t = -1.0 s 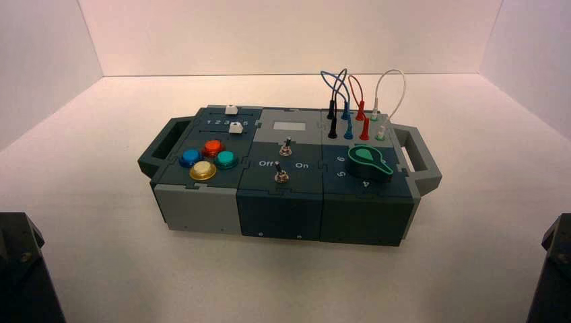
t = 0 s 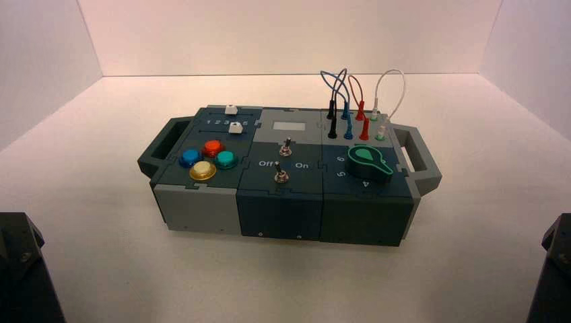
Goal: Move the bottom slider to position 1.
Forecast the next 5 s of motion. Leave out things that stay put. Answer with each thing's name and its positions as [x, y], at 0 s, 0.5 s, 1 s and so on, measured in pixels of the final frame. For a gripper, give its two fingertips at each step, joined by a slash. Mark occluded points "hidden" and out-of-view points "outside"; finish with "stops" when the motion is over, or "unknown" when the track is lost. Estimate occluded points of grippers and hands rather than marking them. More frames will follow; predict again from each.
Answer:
white slider knob: [236, 128] [236, 128] [236, 128] [236, 128] [236, 128] [236, 128] [236, 128] [235, 128] [233, 128] [224, 127] [212, 127]
robot's left gripper: outside outside [104, 18]/[104, 18] [119, 42]/[119, 42] [109, 68]/[109, 68] stops
robot's right gripper: outside outside outside [352, 40]/[353, 40] [271, 86]/[271, 86] [242, 110]/[242, 110] [249, 129]/[250, 129] [249, 126]/[249, 126] [245, 126]/[246, 126] [231, 129]/[231, 129] [217, 130]/[217, 130]

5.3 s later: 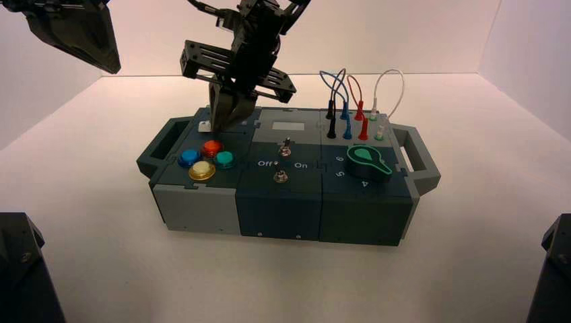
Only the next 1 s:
robot's left gripper: [108, 66]/[108, 66] [107, 65]/[107, 65] [103, 54]/[103, 54]
robot's right gripper: [214, 130]/[214, 130] [210, 128]/[210, 128] [237, 118]/[237, 118]

